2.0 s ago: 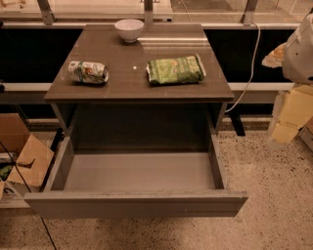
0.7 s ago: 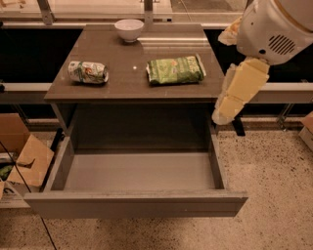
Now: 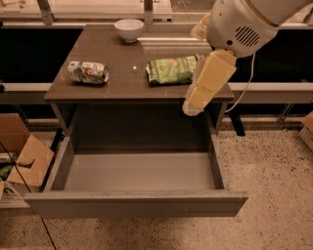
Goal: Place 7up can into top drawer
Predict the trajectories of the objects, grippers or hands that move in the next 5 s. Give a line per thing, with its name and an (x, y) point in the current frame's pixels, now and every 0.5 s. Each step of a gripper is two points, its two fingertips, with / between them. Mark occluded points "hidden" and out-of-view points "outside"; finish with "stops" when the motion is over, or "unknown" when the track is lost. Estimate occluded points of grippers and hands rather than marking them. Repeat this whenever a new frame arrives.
robot gripper: (190, 112)/(193, 33) (180, 108)/(183, 32) (169, 109)/(174, 36) (158, 111)/(166, 44) (149, 114)/(159, 52) (139, 115)/(151, 61) (135, 115)/(147, 63) (128, 111)/(144, 59) (119, 103)/(137, 53) (115, 99)/(134, 53) (112, 96)/(131, 52)

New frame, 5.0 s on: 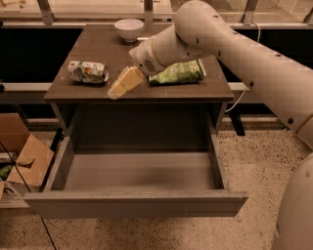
white and green 7up can: (89, 72) (89, 72) (89, 72) (89, 72) (89, 72) (88, 72) (87, 71) (89, 68) (96, 78) (106, 96) (115, 113)
robot gripper: (112, 96)/(131, 52) (101, 95)/(121, 52) (94, 91)/(117, 52) (90, 87)/(110, 55) (86, 82)/(102, 58) (83, 79)/(96, 61) (83, 77)/(95, 62) (87, 74)/(98, 58) (95, 85)/(106, 68) (104, 103)/(115, 85) (114, 122)/(124, 101)

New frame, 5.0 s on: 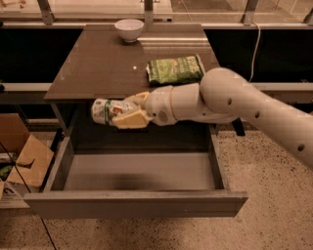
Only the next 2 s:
white and green 7up can: (115, 113) (118, 129) (121, 145) (120, 152) (121, 166)
robot gripper: (114, 122)/(124, 101) (116, 137)/(127, 119) (117, 152)/(129, 136) (115, 158)/(130, 140) (111, 170)/(138, 141)

